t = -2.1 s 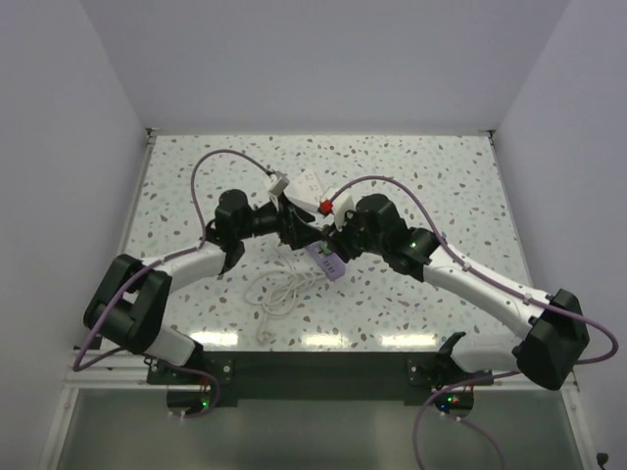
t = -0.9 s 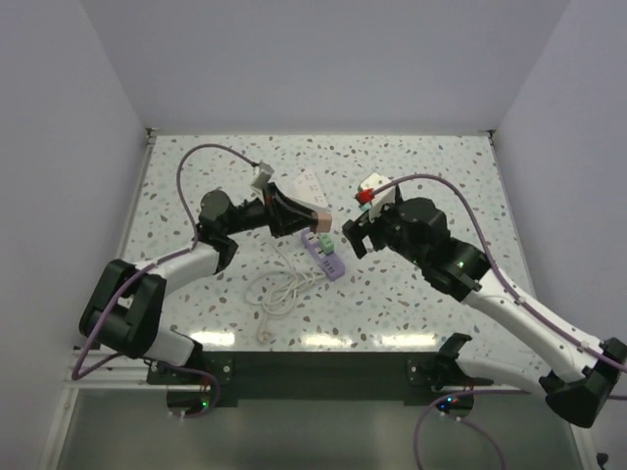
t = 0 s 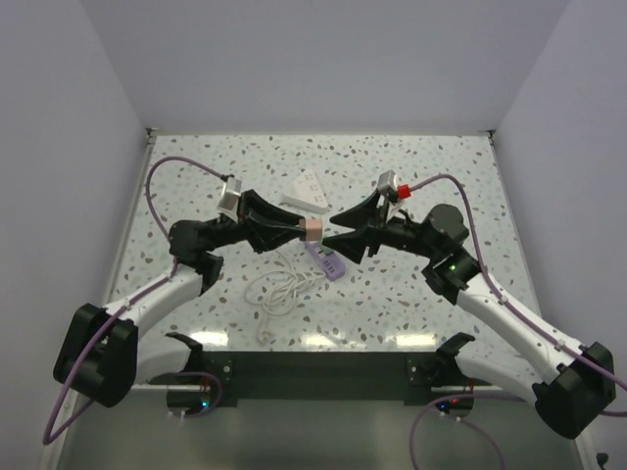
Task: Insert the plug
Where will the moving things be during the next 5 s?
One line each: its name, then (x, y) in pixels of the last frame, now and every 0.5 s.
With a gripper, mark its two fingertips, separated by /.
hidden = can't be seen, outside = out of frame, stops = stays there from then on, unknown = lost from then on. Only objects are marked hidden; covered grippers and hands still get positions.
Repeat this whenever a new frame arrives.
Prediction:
pink plug cube: (312, 230) (314, 232) (315, 234) (315, 236) (315, 236) (317, 224) (316, 193) (315, 205) (321, 224) (321, 229) (321, 230)
robot's left gripper: (305, 220)/(305, 228) (308, 224)/(308, 233) (308, 226)/(308, 235) (309, 228)/(309, 237) (310, 217)/(310, 240) (291, 203)/(298, 230) (268, 193)/(285, 215) (254, 195)/(278, 208) stops
robot's right gripper: (323, 239)/(330, 219) (317, 239)/(321, 220) (316, 242)/(317, 227) (313, 244)/(314, 234) (312, 245)/(313, 235) (320, 230)/(322, 220) (314, 195)/(321, 189) (313, 208)/(319, 203) (317, 226)/(323, 220) (318, 231)/(324, 226) (318, 231)/(324, 226)

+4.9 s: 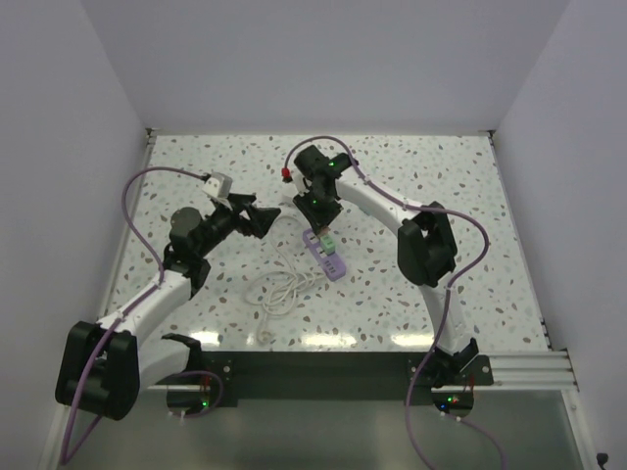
robot's right gripper: (318, 231)/(324, 226) (317, 231)/(324, 226) (316, 232)/(323, 226) (316, 232)/(323, 227) (315, 232)/(324, 226) (306, 230)/(331, 212) (326, 216)/(356, 199) (357, 197)/(388, 188) (352, 205)/(377, 193) (354, 205)/(375, 195) (363, 205)/(374, 199)

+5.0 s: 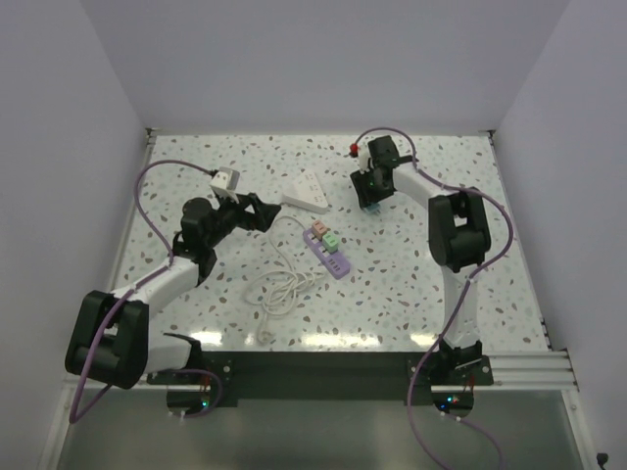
teal plug cube: (371, 206) hidden hidden hidden hidden hidden (315, 220) (315, 245) (315, 248) (314, 248) (317, 239)
robot's left gripper: (255, 197)/(279, 206) (278, 200)/(302, 214) (294, 194)/(315, 208) (302, 199)/(319, 210) (314, 204)/(322, 210) (319, 207)/(325, 212) (317, 219)/(320, 228) (318, 244)/(317, 255) (318, 247)/(316, 259) (317, 248)/(316, 259) (316, 228)/(317, 262)
robot's right gripper: (363, 205)/(374, 200) (346, 193)/(360, 191) (312, 196)/(326, 196) (307, 197)/(321, 197) (306, 200)/(319, 200) (301, 201)/(325, 199) (316, 205)/(343, 178) (321, 254)/(329, 225) (315, 257)/(319, 238) (314, 255)/(315, 245) (319, 244)/(322, 234)

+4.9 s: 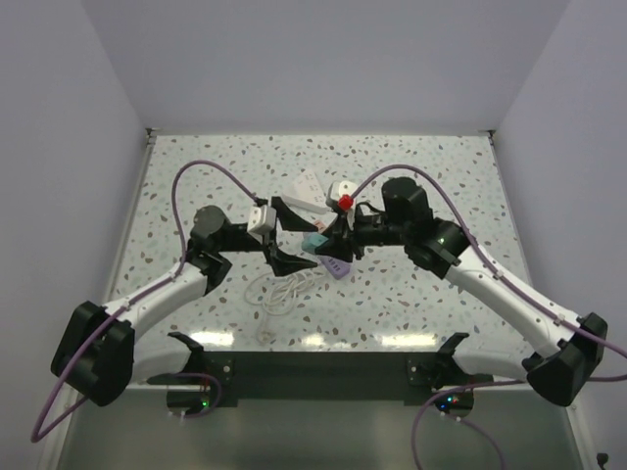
teal plug cube: (313, 243) (338, 214) (328, 196) (322, 195) (320, 194) (320, 192) (322, 194) stops
robot's left gripper: (318, 230)/(317, 263) (286, 195)/(304, 220) (270, 179)/(296, 188) (273, 180)/(297, 184) (276, 187)/(298, 190) (279, 192)/(300, 195) stops
robot's right gripper: (316, 248)/(319, 238) (342, 221)/(348, 213) (330, 199)/(337, 194) (321, 193)/(328, 190) (318, 191)/(325, 189) (317, 188)/(324, 186) (319, 190)/(327, 188) stops

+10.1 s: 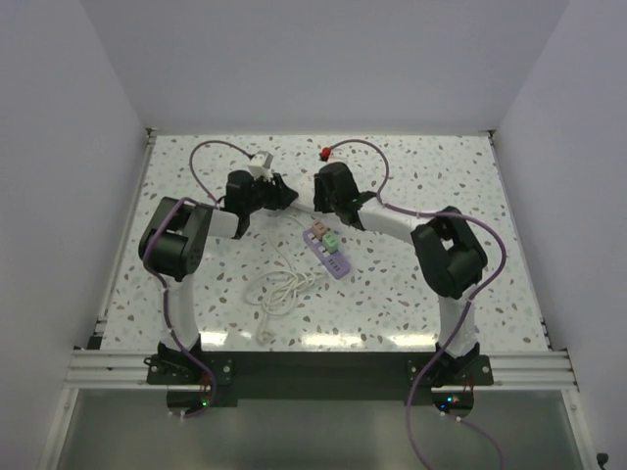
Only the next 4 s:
white triangular socket block: (307, 197) (308, 198) (310, 199) (310, 199) (310, 201) (313, 205) (317, 209) stops
robot's left gripper: (287, 191)/(298, 193) (289, 191)/(299, 193) (296, 185)/(306, 188) (297, 185)/(306, 187) (297, 185)/(307, 188) (306, 191)/(315, 195) (294, 181)/(316, 189) (231, 166)/(264, 165) (201, 177)/(238, 173)
robot's right gripper: (316, 205)/(325, 204) (315, 208)/(324, 207) (317, 208)/(325, 208) (317, 208)/(325, 208) (316, 206)/(324, 206) (315, 224)/(335, 220) (347, 189)/(382, 185) (402, 206)/(437, 209) (409, 211)/(445, 216)

